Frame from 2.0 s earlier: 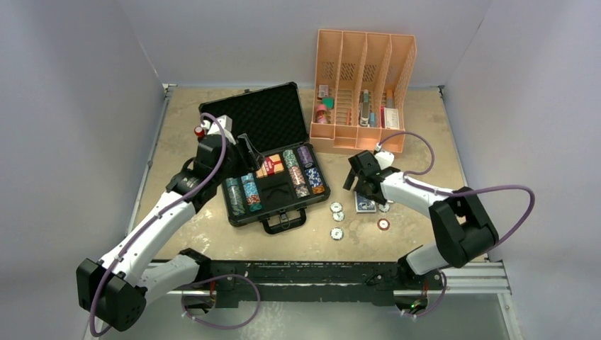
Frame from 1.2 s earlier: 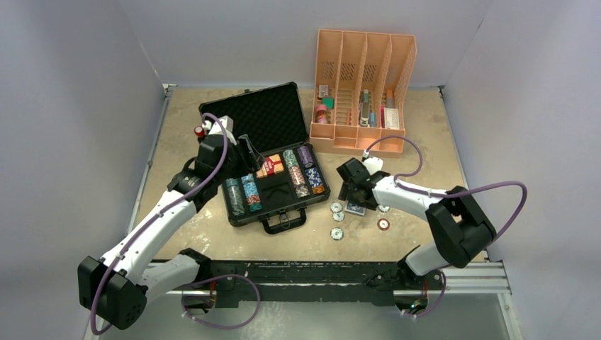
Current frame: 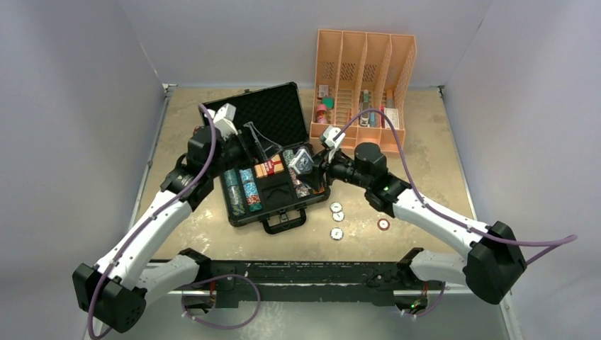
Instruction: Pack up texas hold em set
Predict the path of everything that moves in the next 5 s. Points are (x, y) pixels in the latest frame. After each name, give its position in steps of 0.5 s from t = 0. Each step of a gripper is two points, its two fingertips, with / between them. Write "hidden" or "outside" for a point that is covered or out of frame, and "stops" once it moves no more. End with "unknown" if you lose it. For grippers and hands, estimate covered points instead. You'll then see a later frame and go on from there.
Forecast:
blue card deck: (301, 162) (288, 166) (288, 173) (273, 169) (276, 177) (278, 184) (278, 187) (280, 189) stops
robot's left gripper: (264, 153)/(281, 147) (281, 172)/(290, 168) (283, 174)/(285, 173) (266, 168)/(269, 166) (268, 181)/(270, 179) (272, 183)/(274, 181) (270, 185)/(273, 183) (274, 187)/(276, 184) (276, 186)/(279, 183) (261, 187)/(274, 179) (264, 192)/(274, 187)
robot's right gripper: (297, 174)/(307, 160) (285, 179)/(290, 161) (284, 186)/(289, 166) (292, 177)/(307, 154) (295, 172)/(313, 154) stops

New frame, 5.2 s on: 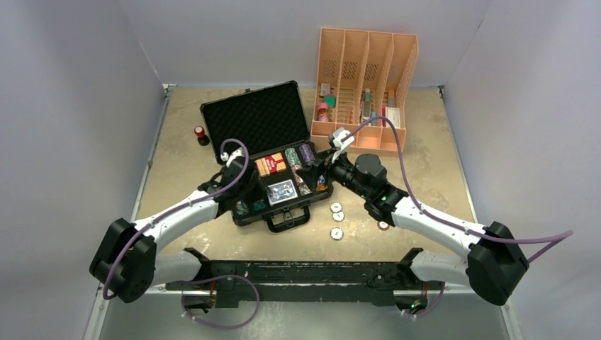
robot's left gripper: (268, 194)/(272, 191) (265, 192)/(273, 189) (271, 186)/(275, 184) (270, 187)/(276, 186) (260, 153)/(272, 151) (254, 155)/(267, 154) (252, 156)/(265, 155) (252, 156)/(264, 155) (249, 154)/(261, 153) (224, 148)/(237, 144) (212, 149)/(225, 144)
robot's right gripper: (297, 169)/(315, 154) (298, 166)/(318, 153) (326, 152)/(348, 153) (359, 152)/(382, 162) (369, 164)/(392, 173) (393, 171)/(411, 189) (390, 186)/(406, 203) (381, 188)/(397, 202) (374, 183)/(387, 192) (317, 152)/(332, 154) (266, 162)/(281, 157)

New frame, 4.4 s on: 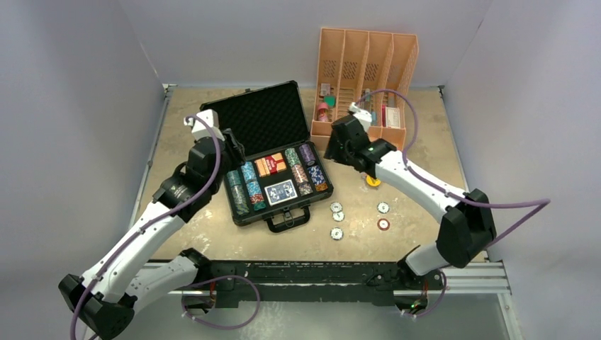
robot's left gripper: (228, 149)/(241, 146) (212, 149)/(225, 144) (212, 149)/(226, 144) (214, 150)/(228, 145) (218, 150)/(231, 146) stops
robot's right gripper: (328, 152)/(343, 156) (267, 160)/(282, 155) (263, 166)/(280, 159) (276, 156)/(295, 153) (370, 160)/(374, 162) (383, 171)/(385, 172) (378, 174)/(382, 176) (379, 181)/(380, 181) (378, 180)/(381, 181) stops

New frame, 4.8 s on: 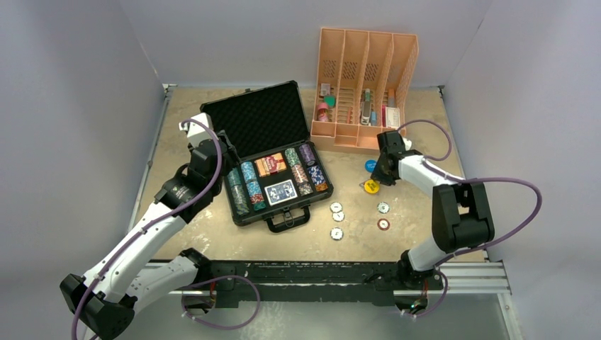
robot's left gripper: (219, 152)/(233, 147) (219, 152)/(233, 147) (220, 152)/(233, 147) (220, 152)/(234, 148) (220, 152)/(234, 148) (220, 152)/(234, 148) (220, 152)/(234, 147) (213, 149)/(227, 143) (194, 128)/(209, 119) (194, 123)/(209, 115) (197, 124)/(220, 112)
robot's right gripper: (376, 179)/(380, 181) (375, 177)/(380, 179) (371, 182)/(375, 183) (369, 190)/(374, 192) (363, 178)/(386, 184) (359, 183)/(378, 186) (358, 178)/(375, 180) (311, 158)/(328, 156) (273, 192)/(289, 186) (268, 194)/(287, 187) (281, 183)/(304, 180)

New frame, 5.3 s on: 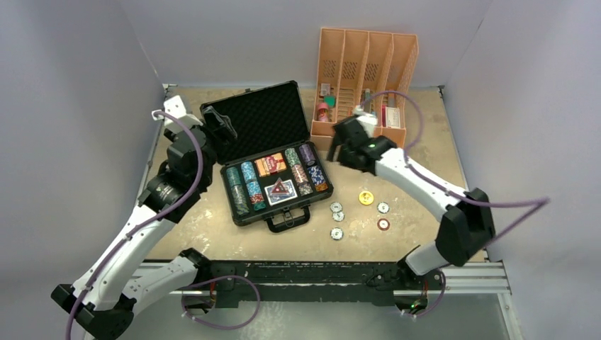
yellow blind button: (366, 197) (366, 197) (364, 197) (364, 198) (360, 192) (329, 175) (287, 163) (274, 163) stops
robot's left gripper: (202, 128)/(226, 117) (211, 129)/(236, 120) (209, 131)/(233, 121) (209, 132)/(233, 122) (208, 131)/(232, 122) (198, 133)/(222, 121) (186, 136)/(210, 122) stops
robot's right gripper: (332, 157)/(354, 163) (359, 185)/(380, 191) (357, 190)/(374, 195) (358, 194)/(374, 198) (360, 195)/(372, 197) (325, 166)/(338, 167) (274, 153)/(286, 151) (267, 160)/(279, 157) (264, 160)/(282, 155) (326, 144)/(345, 148) (360, 163)/(378, 170)

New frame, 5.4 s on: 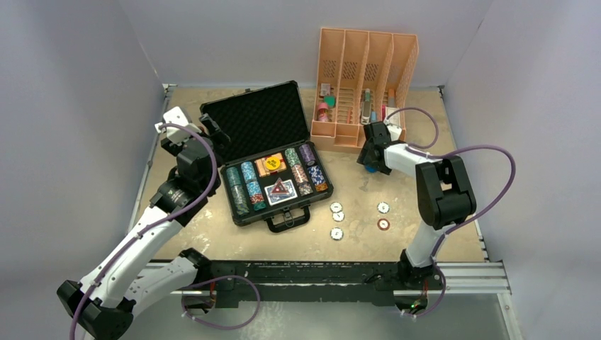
blue blind button: (371, 167) hidden hidden hidden hidden hidden hidden (279, 189) stops
robot's left gripper: (190, 136)/(213, 122) (190, 136)/(214, 123) (194, 136)/(217, 123) (191, 143)/(214, 129) (191, 155)/(212, 141) (191, 158)/(212, 144) (197, 156)/(220, 143) (223, 154)/(246, 145) stops
robot's right gripper: (365, 163)/(382, 169) (367, 163)/(379, 167) (348, 161)/(361, 164) (282, 179)/(295, 175) (278, 186)/(290, 180) (273, 189)/(285, 182) (271, 191)/(291, 181) (319, 192)/(343, 193) (330, 223)/(349, 223) (328, 231)/(344, 229) (330, 231)/(340, 230)

